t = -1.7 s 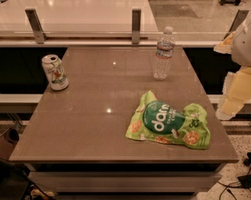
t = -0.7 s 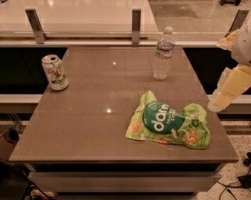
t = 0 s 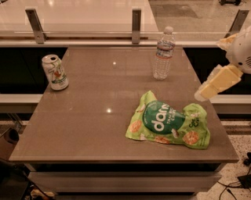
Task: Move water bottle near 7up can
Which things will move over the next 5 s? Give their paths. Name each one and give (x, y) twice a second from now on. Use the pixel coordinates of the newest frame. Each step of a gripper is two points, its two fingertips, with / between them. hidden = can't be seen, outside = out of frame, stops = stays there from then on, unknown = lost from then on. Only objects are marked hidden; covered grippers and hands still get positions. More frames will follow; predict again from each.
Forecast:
robot gripper: (198, 96)/(218, 43) (186, 87)/(212, 41) (178, 79)/(206, 39) (170, 72)/(201, 38) (165, 67)/(195, 38) (160, 60)/(189, 34) (155, 52)/(181, 29) (153, 45)/(172, 29) (155, 42)/(168, 30) (155, 41)/(166, 30) (153, 39)/(165, 28)

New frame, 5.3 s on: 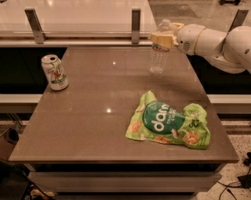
clear plastic water bottle: (161, 47) (153, 40) (143, 36) (130, 34) (122, 34) (109, 38) (96, 41) (87, 49) (82, 56) (77, 62) (75, 65)
robot gripper: (152, 37)/(164, 25) (144, 29)/(158, 17) (131, 24)/(146, 11) (116, 21)/(131, 7) (106, 22)/(121, 7) (93, 26)/(108, 11) (78, 30)/(93, 13) (68, 38)/(83, 22) (63, 45)/(77, 29) (58, 52)/(72, 36) (55, 55)/(70, 40)

